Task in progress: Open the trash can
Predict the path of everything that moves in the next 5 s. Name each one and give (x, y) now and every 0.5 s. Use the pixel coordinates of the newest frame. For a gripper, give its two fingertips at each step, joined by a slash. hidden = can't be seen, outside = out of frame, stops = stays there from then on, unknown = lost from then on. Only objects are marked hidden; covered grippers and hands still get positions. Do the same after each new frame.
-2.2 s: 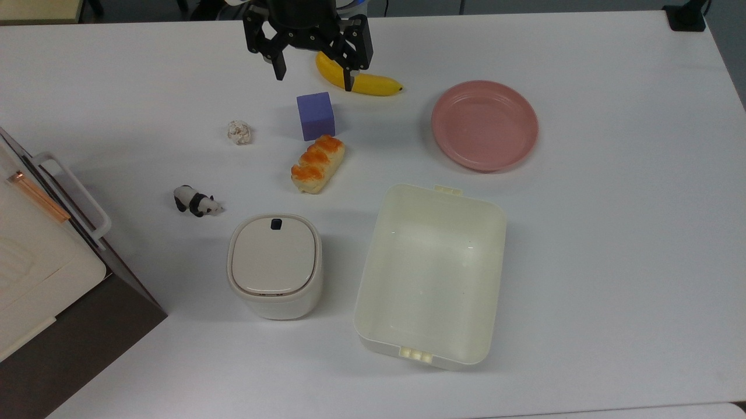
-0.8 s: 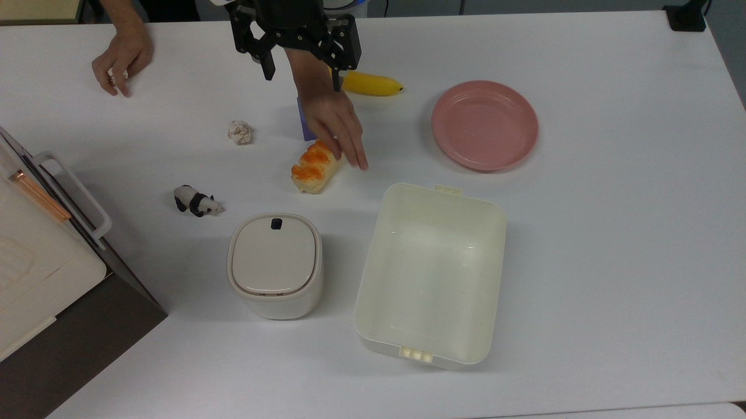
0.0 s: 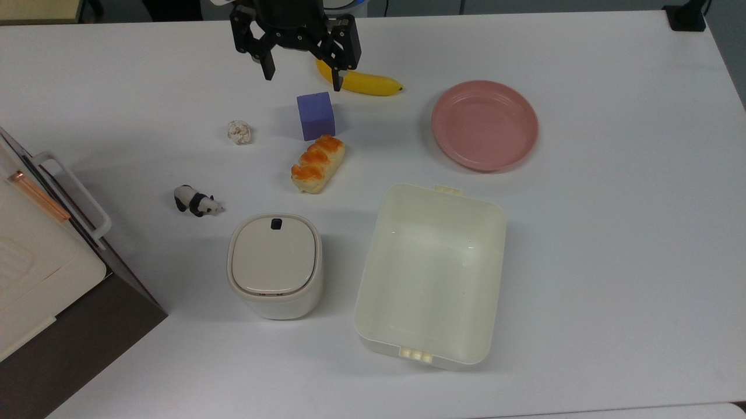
gripper: (273, 76)/(335, 85) (269, 76)/(331, 85) (269, 77)/(331, 85) (271, 80)/(333, 88) (275, 87)/(331, 94) (289, 104)/(320, 107) (301, 122)/(302, 122) (277, 162)/(278, 162) (260, 201)/(261, 201) (264, 218)/(265, 218) (273, 230)/(274, 230)

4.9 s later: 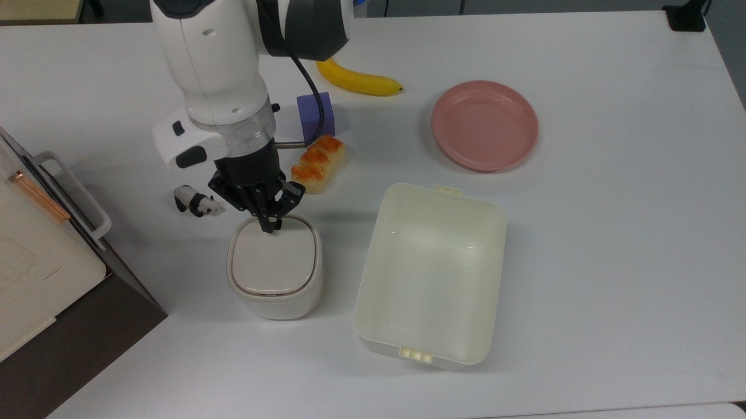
white trash can lid: (274, 255) (274, 255) (274, 255) (274, 255) (274, 255) (274, 255) (274, 255) (272, 258) (269, 265) (267, 272) (267, 272)
gripper: (271, 228)/(271, 228) (278, 234)/(279, 234) (278, 234)/(279, 234) (273, 232)/(273, 232) (274, 231)/(274, 231) (277, 232)/(277, 232) (279, 232)/(279, 232) (275, 230)/(275, 230) (269, 196)/(269, 196) (276, 140)/(282, 141) (245, 114)/(302, 123)

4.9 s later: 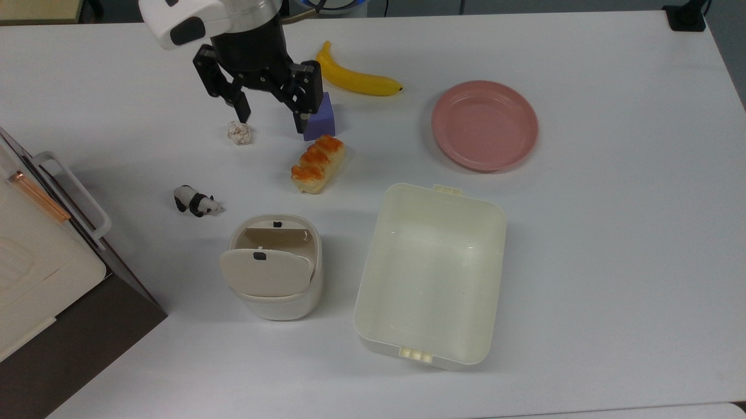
gripper: (249, 119)/(299, 128) (248, 100)/(311, 105) (240, 109)/(296, 114) (219, 145)/(272, 153) (223, 139)/(276, 147) (233, 121)/(284, 129) (228, 116)/(280, 124) (216, 91)/(273, 101) (216, 88)/(274, 97) (207, 103)/(264, 113) (216, 85)/(275, 94)

